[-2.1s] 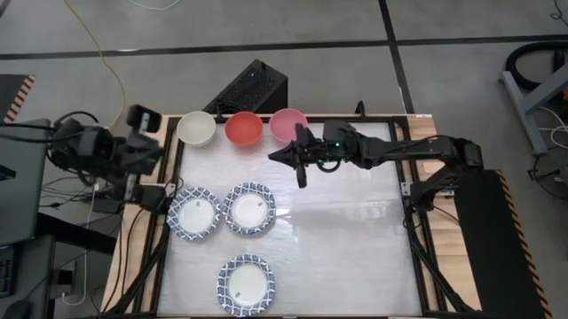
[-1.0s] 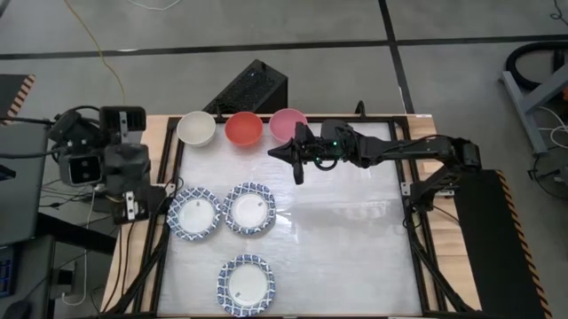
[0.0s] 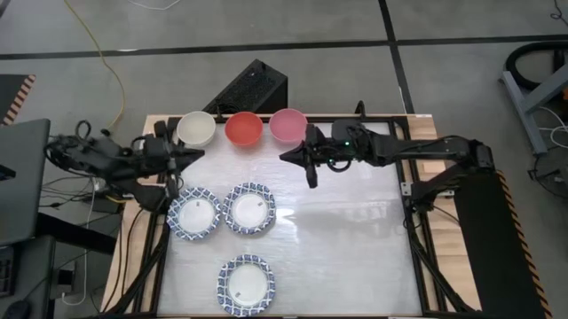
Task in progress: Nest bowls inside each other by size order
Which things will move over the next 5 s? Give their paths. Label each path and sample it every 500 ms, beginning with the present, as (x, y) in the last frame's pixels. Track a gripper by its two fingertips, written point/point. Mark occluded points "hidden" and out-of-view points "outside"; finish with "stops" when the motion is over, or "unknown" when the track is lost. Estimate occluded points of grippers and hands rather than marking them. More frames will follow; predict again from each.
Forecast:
robot's left gripper: (205, 152)/(205, 152) (210, 163)/(211, 163) (209, 174)/(211, 178) (202, 182)/(205, 188) (205, 194)/(207, 199) (205, 194)/(207, 199) (207, 189)/(209, 193) (207, 192)/(210, 197) (212, 195)/(213, 200) (214, 197)/(216, 201) (219, 215)/(219, 218)
robot's right gripper: (281, 158)/(281, 157) (292, 163)/(292, 163) (293, 164)/(293, 163) (293, 162)/(293, 161) (292, 163)/(292, 162) (293, 164)/(293, 162) (293, 165)/(293, 164) (294, 165)/(294, 164) stops

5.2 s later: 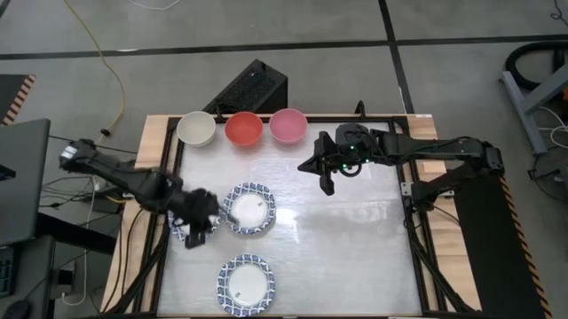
blue patterned paper plate: (194, 215) (194, 215) (194, 215) (194, 215) (194, 215) (194, 215) (195, 216) (196, 218) (195, 218) (203, 209) (218, 196)
robot's left gripper: (213, 229)/(213, 233) (212, 252)/(210, 261) (221, 222)/(220, 234) (212, 202)/(213, 214) (210, 220)/(210, 232) (203, 236)/(204, 247) (202, 235)/(204, 245) (203, 239)/(203, 239) (203, 236)/(203, 236) (209, 224)/(209, 224) (221, 210)/(221, 210)
robot's right gripper: (297, 169)/(297, 168) (298, 164)/(298, 163) (296, 163)/(296, 162) (303, 161)/(303, 160) (310, 160)/(310, 159) stops

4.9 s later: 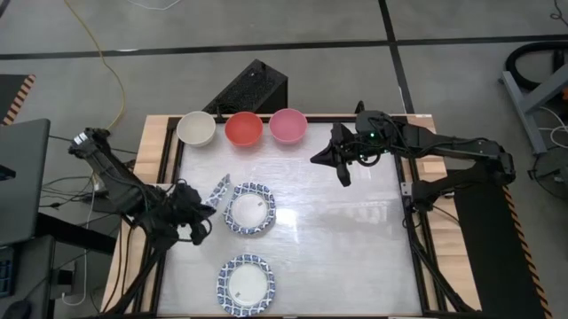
blue patterned paper plate: (214, 197) (233, 195) (238, 187) (237, 171) (240, 166) (243, 169) (248, 173) (253, 174) stops
robot's left gripper: (218, 211)/(218, 211) (227, 213)/(227, 213) (228, 207)/(228, 207) (225, 191)/(225, 191) (225, 185)/(225, 185) (227, 188)/(227, 188) (233, 192)/(233, 192) (237, 191)/(237, 191) stops
robot's right gripper: (310, 161)/(310, 159) (304, 159)/(304, 157) (285, 173)/(285, 169) (283, 161)/(285, 158) (276, 152)/(280, 148) (267, 154)/(271, 151) (266, 157)/(270, 154) (270, 159)/(274, 155) (271, 153)/(275, 149) (270, 162)/(275, 158) (272, 162)/(273, 162)

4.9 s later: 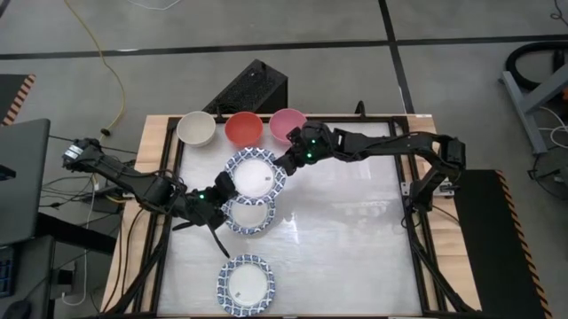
blue patterned paper plate: (256, 176) (256, 177) (256, 177) (257, 174) (254, 179) (252, 184) (246, 190) (247, 201) stops
robot's left gripper: (238, 194)/(238, 194) (239, 195)/(238, 198) (244, 198)/(240, 204) (231, 177)/(232, 187) (215, 159)/(220, 167) (212, 162)/(215, 171) stops
robot's right gripper: (272, 161)/(273, 161) (272, 163)/(272, 163) (273, 162)/(273, 162) (273, 159)/(273, 159) (272, 164)/(272, 164) (269, 170)/(269, 170) (264, 174)/(264, 174) (264, 184)/(264, 183) stops

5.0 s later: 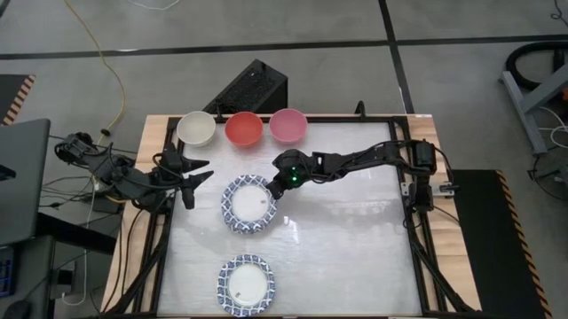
robot's left gripper: (210, 162)/(214, 171) (210, 163)/(214, 171) (210, 163)/(214, 171) (210, 163)/(213, 171) (210, 163)/(214, 171) (210, 163)/(213, 171) (210, 163)/(214, 172) (224, 180)/(228, 188) (238, 208)/(239, 212) (237, 211)/(237, 211) (235, 212)/(235, 212)

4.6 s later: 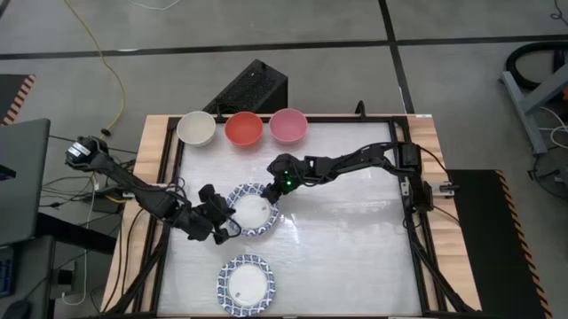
robot's left gripper: (236, 212)/(236, 212) (235, 212)/(235, 212) (237, 211)/(237, 211) (241, 206)/(241, 206) (242, 208)/(242, 208) (241, 211)/(241, 211) (240, 212)/(240, 212) (237, 212)/(237, 212) (236, 212)/(236, 212) (240, 208)/(240, 208) (237, 197)/(237, 198)
robot's right gripper: (260, 196)/(264, 192) (259, 190)/(263, 185) (256, 183)/(260, 177) (253, 192)/(254, 190) (261, 197)/(261, 197) (266, 203)/(266, 203) (266, 205)/(266, 205) (266, 205)/(266, 204) (261, 200)/(261, 199) (264, 181)/(264, 181) (292, 195)/(292, 192)

